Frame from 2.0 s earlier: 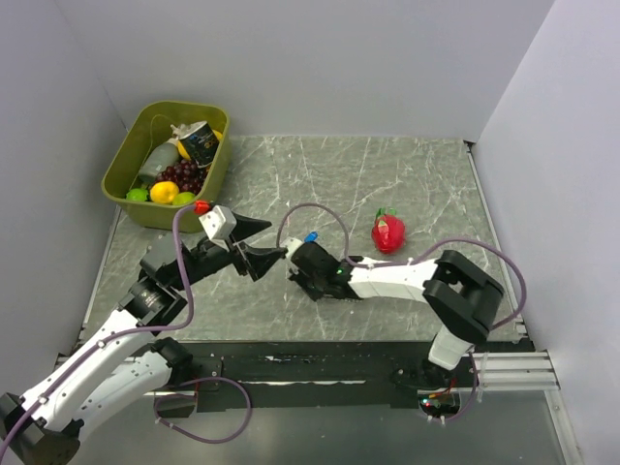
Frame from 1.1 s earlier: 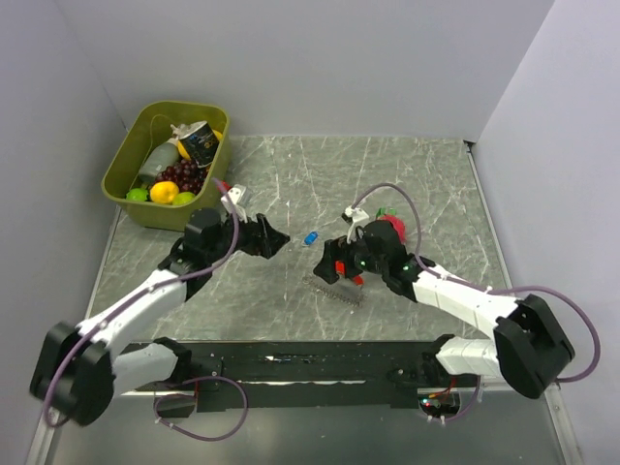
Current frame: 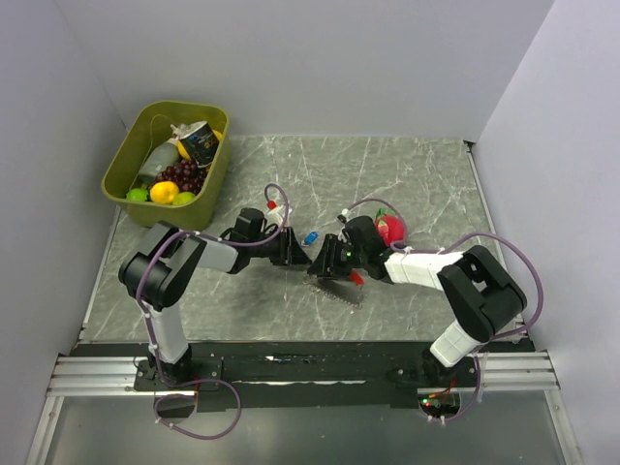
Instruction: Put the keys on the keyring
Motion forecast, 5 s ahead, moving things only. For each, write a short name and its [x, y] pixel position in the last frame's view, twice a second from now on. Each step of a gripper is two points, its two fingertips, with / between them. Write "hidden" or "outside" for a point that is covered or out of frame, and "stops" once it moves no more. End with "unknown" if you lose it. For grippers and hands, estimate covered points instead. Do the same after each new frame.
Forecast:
keyring with red handle and metal rings: [338, 288] [338, 288] [324, 276] [318, 271] [315, 269] [313, 268] [315, 269] [317, 268] [315, 270] [309, 274] [305, 274]
robot's left gripper: [307, 262]/[312, 263] [307, 279]/[308, 279] [309, 286]/[309, 286] [301, 279]/[306, 281] [298, 279]/[303, 280] [302, 274]/[307, 275] [290, 259]/[295, 260] [287, 257]/[291, 259] [289, 246]/[292, 249] [297, 250]/[299, 253] [301, 256]/[304, 260]
robot's right gripper: [309, 271]/[317, 274] [313, 279]/[320, 282] [313, 276]/[318, 278] [311, 276]/[315, 278] [308, 276]/[311, 278] [306, 275]/[306, 275] [307, 276]/[307, 276] [308, 271]/[308, 271] [306, 260]/[306, 260] stops

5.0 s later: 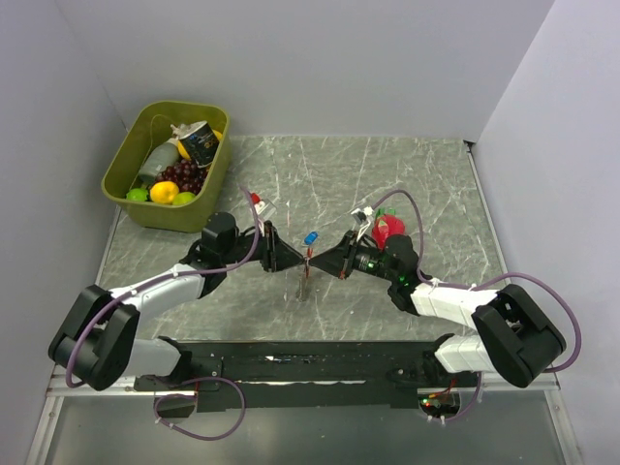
robot's left gripper: [302, 257]/[305, 260] [306, 260]/[307, 262] [309, 263]/[309, 263] [311, 262]/[311, 262] [313, 256]/[313, 256] [310, 251]/[310, 251] [313, 254]/[313, 254] [314, 260]/[314, 260] [313, 259]/[313, 259] [314, 252]/[315, 254] [303, 220]/[321, 241]
robot's right gripper: [309, 259]/[309, 259] [310, 260]/[310, 260] [311, 262]/[311, 262] [310, 263]/[311, 261] [312, 265]/[317, 258] [321, 262]/[332, 248] [318, 267]/[324, 255] [316, 263]/[319, 256] [315, 260]/[315, 260] [315, 256]/[315, 256] [317, 254]/[317, 254]

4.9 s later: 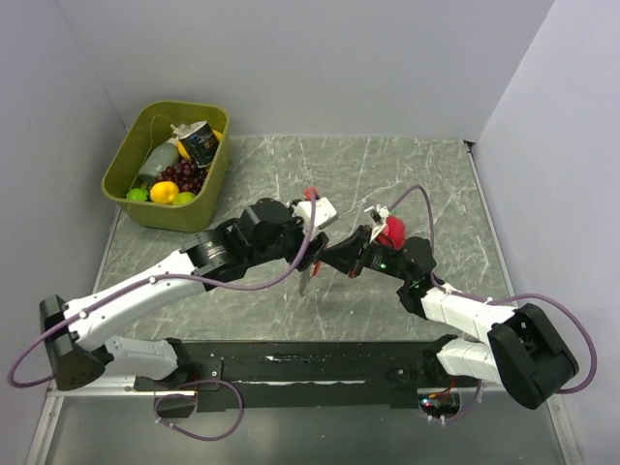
keyring with red handle and metal rings: [309, 273] [314, 268] [317, 264] [317, 264] [316, 263] [313, 258] [300, 254] [295, 256] [295, 260] [293, 257] [281, 253]
robot's left gripper: [310, 230]/[324, 249] [295, 218]/[308, 238] [306, 232]/[313, 251] [315, 239]/[318, 252] [317, 243]/[318, 246] [319, 244]/[319, 244] [308, 242]/[308, 242] [300, 247]/[300, 247] [300, 254]/[300, 254] [298, 252]/[298, 252] [286, 246]/[286, 246]
robot's right gripper: [316, 254]/[316, 254] [319, 249]/[319, 249] [323, 246]/[323, 246] [324, 246]/[324, 246] [323, 246]/[323, 246] [322, 246]/[322, 246] [329, 255]/[333, 235] [318, 260]/[322, 236] [311, 271]/[308, 254] [304, 271]/[303, 263] [312, 257]/[317, 236]

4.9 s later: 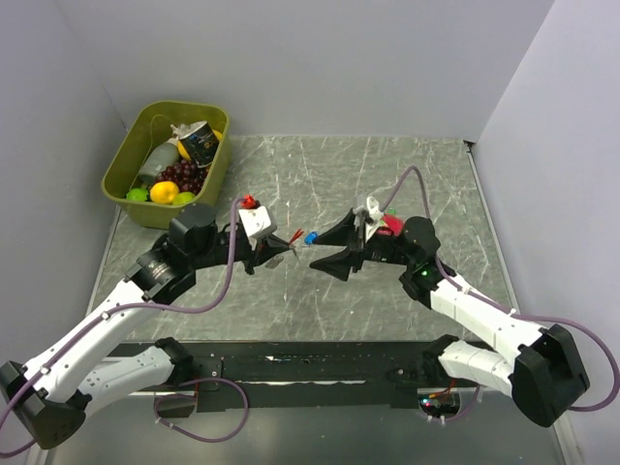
keyring with red handle and metal rings: [283, 252] [269, 260] [263, 265] stops
robot's left gripper: [288, 246]/[288, 246] [275, 250]/[275, 250] [269, 251]/[269, 251] stops
robot's right gripper: [309, 262]/[312, 240] [307, 234]/[323, 223] [305, 226]/[318, 227] [307, 235]/[316, 237] [307, 243]/[318, 244] [305, 244]/[312, 245] [308, 245]/[308, 245] [308, 235]/[308, 235] [307, 247]/[318, 246] [311, 247]/[311, 247] [312, 244]/[312, 244]

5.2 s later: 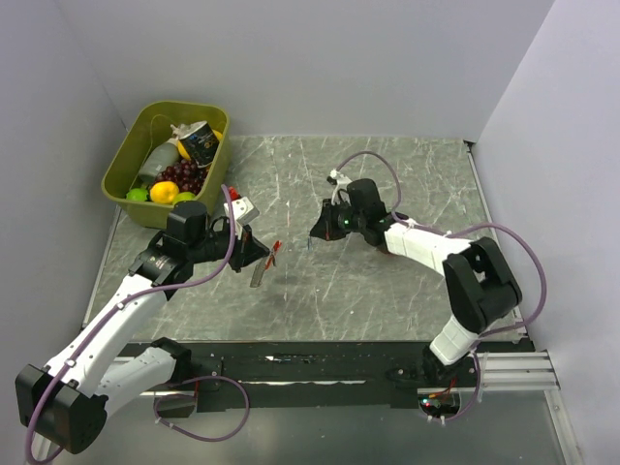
key with blue tag: [309, 242] [305, 239] [295, 243] [278, 261] [276, 261] [277, 262] [278, 262] [282, 266] stops
robot's right gripper: [310, 233]/[310, 233] [308, 229]/[308, 229] [300, 238]/[300, 238] [279, 253]/[279, 253] [277, 253]/[277, 253] [276, 249]/[276, 249] [279, 248]/[279, 248] [289, 265]/[288, 242] [285, 263]/[282, 248] [278, 260]/[277, 254] [278, 260]/[278, 253]

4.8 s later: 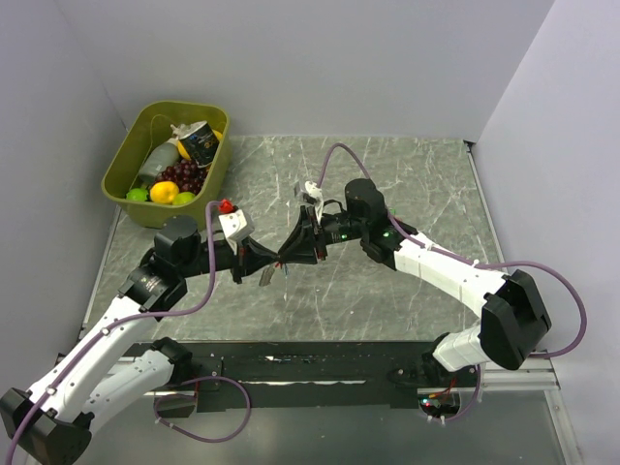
keyring with red handle and metal rings: [271, 269] [274, 269] [290, 277] [289, 284] [289, 275] [291, 269] [298, 274] [298, 265] [296, 264] [294, 266] [301, 271]
key with blue tag: [285, 268] [278, 271] [292, 267] [294, 272] [294, 268] [294, 267] [299, 266] stops
robot's left gripper: [277, 256]/[277, 256] [277, 255]/[277, 255] [266, 233]/[276, 252] [279, 246]/[286, 261] [289, 257]/[290, 262] [291, 258]/[291, 258] [293, 257]/[293, 257] stops
robot's right gripper: [278, 260]/[278, 253] [278, 257]/[278, 257] [286, 256]/[286, 256] [290, 259]/[290, 259] [289, 258]/[289, 258] [290, 259]/[290, 254] [305, 256]/[306, 235] [305, 253]/[304, 242] [302, 248]/[302, 248] [302, 250]/[302, 250] [303, 256]/[304, 241]

